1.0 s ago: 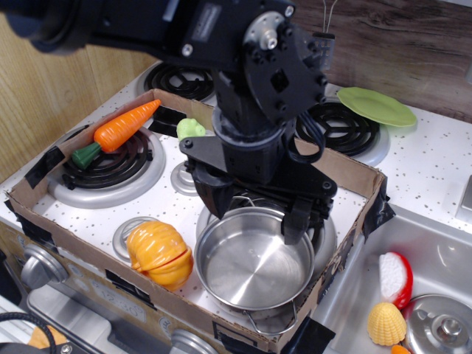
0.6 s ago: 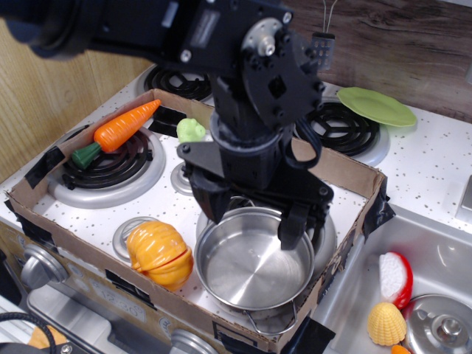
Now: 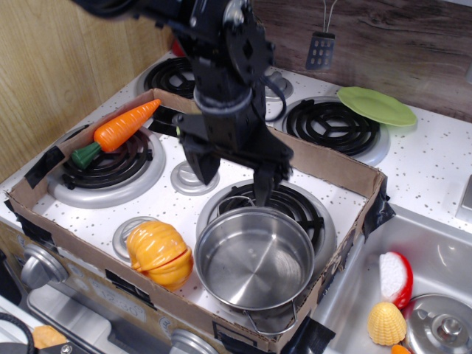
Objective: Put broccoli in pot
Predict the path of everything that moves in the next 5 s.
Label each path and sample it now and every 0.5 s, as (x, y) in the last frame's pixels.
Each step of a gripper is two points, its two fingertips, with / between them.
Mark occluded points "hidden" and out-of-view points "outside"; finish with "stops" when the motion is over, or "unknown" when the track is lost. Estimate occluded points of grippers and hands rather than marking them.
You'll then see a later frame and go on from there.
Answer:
green toy broccoli: (191, 133) (191, 133) (191, 133) (191, 133) (190, 133) (185, 132) (183, 133) (207, 118) (216, 133) (224, 173) (254, 212)
black robot gripper: (206, 184)/(261, 206) (187, 139)/(236, 155) (170, 122)/(218, 135) (165, 125)/(211, 138) (162, 131)/(207, 144) (168, 135)/(203, 146) (169, 136)/(199, 147) (191, 123)/(226, 133) (197, 138)/(239, 148) (202, 177)/(248, 188) (229, 218)/(279, 229)

